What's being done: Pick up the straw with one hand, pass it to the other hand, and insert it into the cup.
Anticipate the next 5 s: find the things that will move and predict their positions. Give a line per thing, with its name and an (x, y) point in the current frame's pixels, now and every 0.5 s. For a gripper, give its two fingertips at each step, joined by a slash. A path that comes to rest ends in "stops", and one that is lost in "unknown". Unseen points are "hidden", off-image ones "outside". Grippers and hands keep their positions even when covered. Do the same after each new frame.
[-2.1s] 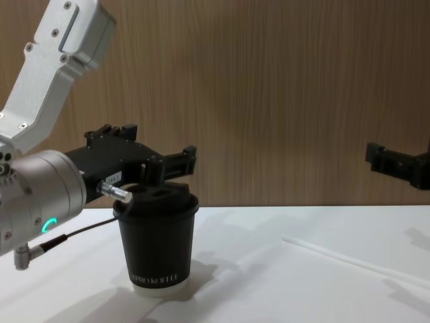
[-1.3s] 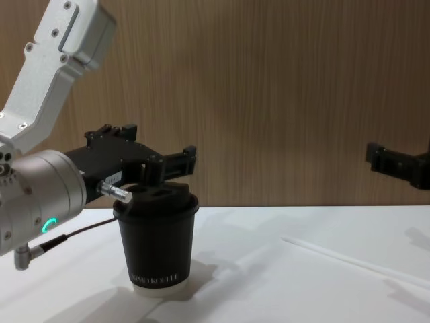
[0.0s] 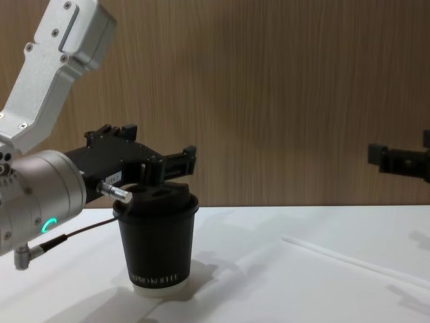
white straw: (359, 263) (359, 263) (359, 263) (359, 263) (359, 263) (360, 263) (362, 261) (364, 260) (358, 229) (347, 180) (328, 117)
right gripper: (373, 154)/(428, 139) (386, 185)/(429, 168) (388, 221)/(429, 201) (392, 253)/(428, 230) (398, 267)/(429, 243) (401, 274)/(429, 251) (406, 273)/(425, 258) (411, 272)/(420, 264) (404, 244)/(410, 240) (389, 198)/(395, 195) (367, 141)/(373, 138)

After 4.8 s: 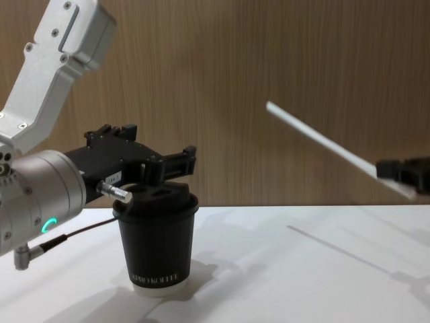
white straw: (341, 150) (309, 67) (296, 9) (279, 0) (254, 0) (247, 0) stops
left gripper: (132, 131)/(191, 153) (132, 131)/(191, 153) (132, 131)/(191, 153) (132, 131)/(191, 153) (132, 131)/(191, 153) (134, 109)/(194, 128) (133, 69)/(193, 83) (129, 38)/(185, 48) (119, 22)/(169, 28) (108, 6)/(152, 8) (123, 0)/(158, 0)
right gripper: (380, 170)/(386, 168) (347, 96)/(353, 94) (322, 36)/(328, 35) (293, 12)/(299, 11) (265, 11)/(271, 10) (258, 12)/(264, 11) (256, 13)/(262, 12) stops

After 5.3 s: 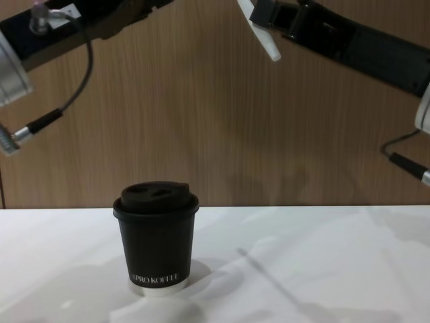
white straw: (243, 0) (243, 0) (243, 0) (243, 0) (242, 0) (239, 0) (222, 13) (217, 16) (206, 26) (174, 42) (138, 59)
left gripper: (142, 0)/(171, 0) (170, 0)/(196, 0) (185, 0)/(208, 0) (200, 0)/(221, 0) (210, 0)/(226, 0) (212, 0)/(219, 0) (207, 0)/(212, 0) (206, 0)/(211, 0) (196, 0)/(203, 0) (173, 14)/(180, 15) (146, 32)/(155, 33)
right gripper: (255, 13)/(261, 13) (255, 13)/(261, 13) (255, 13)/(261, 13) (255, 13)/(261, 13) (255, 13)/(261, 13) (255, 13)/(261, 13) (255, 12)/(261, 12) (239, 4)/(273, 15) (226, 0)/(281, 17) stops

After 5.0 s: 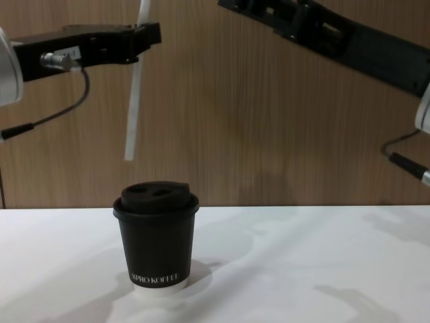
white straw: (138, 59) (125, 67) (124, 73) (129, 79) (134, 85) (137, 93) (138, 102) (140, 111) (136, 144) (132, 182) (134, 182)
left gripper: (146, 32)/(155, 33) (133, 43)/(142, 44) (131, 52)/(140, 52) (135, 58)/(144, 59) (139, 65)/(148, 66) (142, 74)/(150, 75) (143, 85)/(151, 86) (144, 96)/(153, 97) (134, 99)/(158, 99) (121, 99)/(164, 100) (98, 73)/(154, 79)

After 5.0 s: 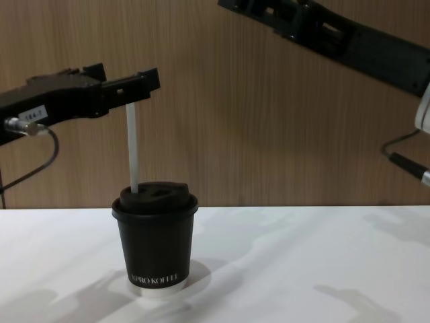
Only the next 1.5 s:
left gripper: (98, 73)/(154, 79) (103, 77)/(160, 86) (108, 81)/(166, 93) (111, 83)/(170, 96)

